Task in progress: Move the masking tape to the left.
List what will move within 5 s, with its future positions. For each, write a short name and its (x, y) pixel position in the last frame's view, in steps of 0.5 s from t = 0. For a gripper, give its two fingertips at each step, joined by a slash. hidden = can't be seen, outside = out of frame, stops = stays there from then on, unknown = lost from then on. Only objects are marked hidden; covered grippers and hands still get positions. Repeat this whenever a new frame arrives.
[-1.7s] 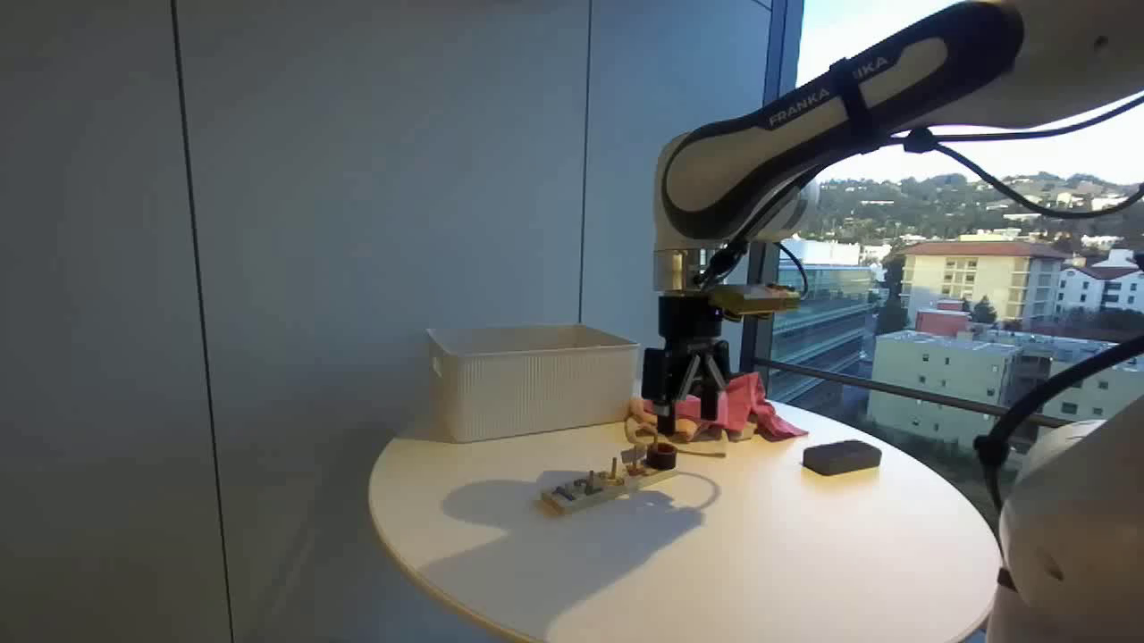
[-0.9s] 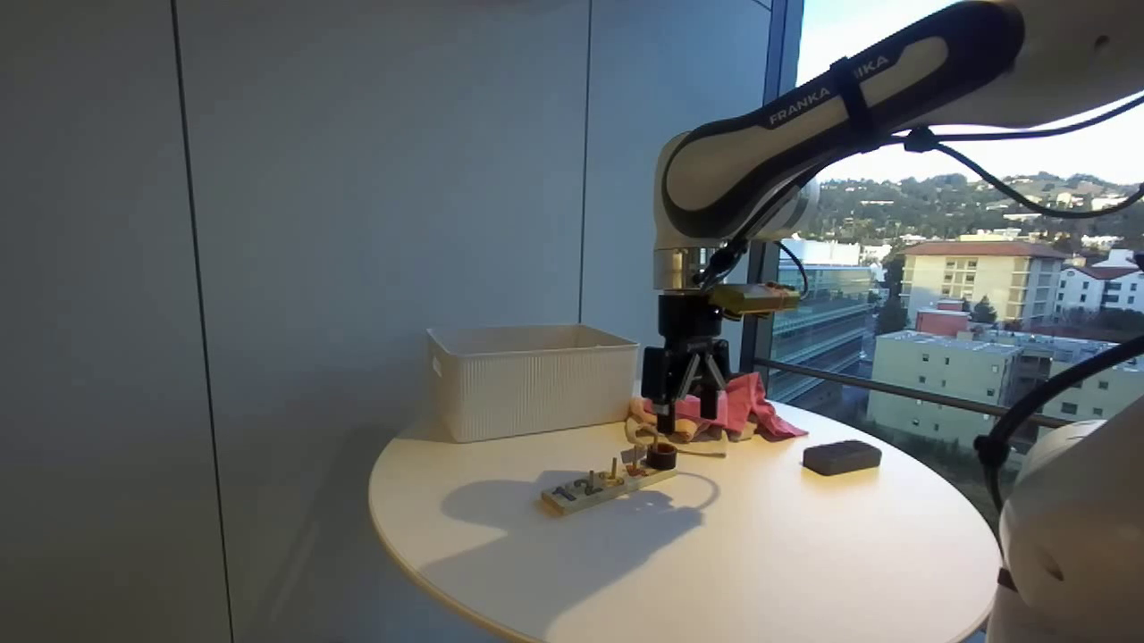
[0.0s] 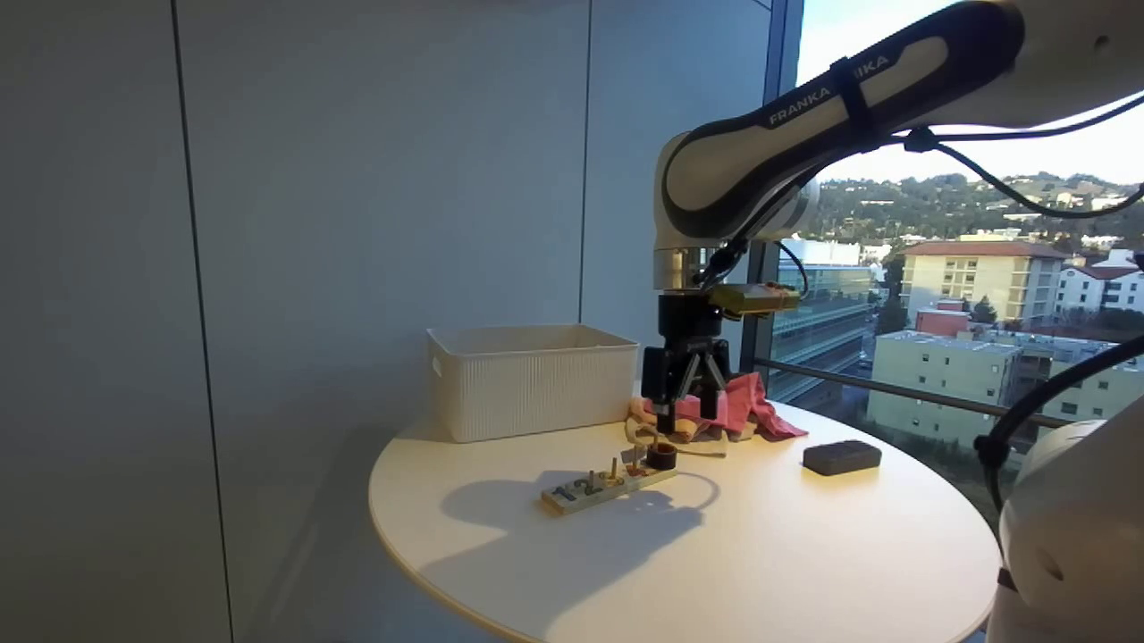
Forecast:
gripper: (708, 418)/(668, 432) (708, 418)/(668, 432) (708, 418)/(668, 432) (711, 413)/(676, 429) (716, 414)/(703, 431) (699, 431)/(710, 450) (668, 439)/(689, 462) (656, 442)/(681, 466) (650, 437)/(678, 462) (645, 439)/(673, 465) (645, 441)/(667, 464)

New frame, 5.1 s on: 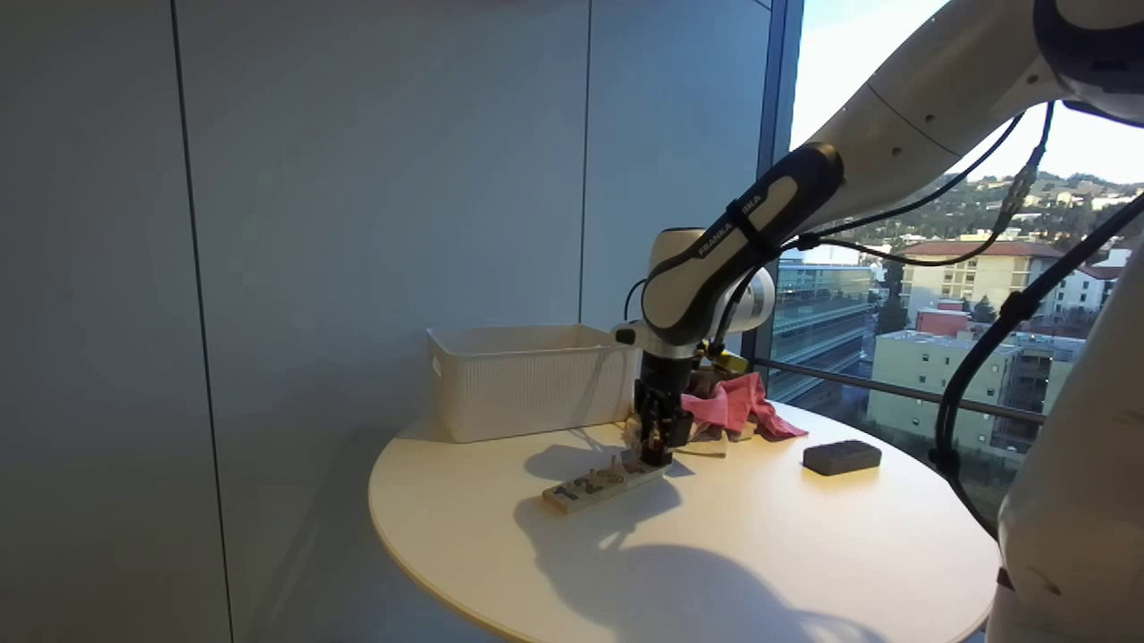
dark red tape roll: (656, 452) (655, 449) (656, 430) (663, 402) (652, 407) (636, 419) (635, 425) (639, 434) (636, 444) (630, 455) (629, 455)
gripper: (647, 444)/(665, 463) (649, 444)/(663, 459) (651, 426)/(665, 440) (658, 394)/(673, 407) (645, 414)/(664, 426) (626, 419)/(644, 433) (627, 418)/(644, 434) (634, 428)/(650, 443) (632, 430)/(654, 451) (628, 422)/(657, 449) (650, 390)/(664, 415)

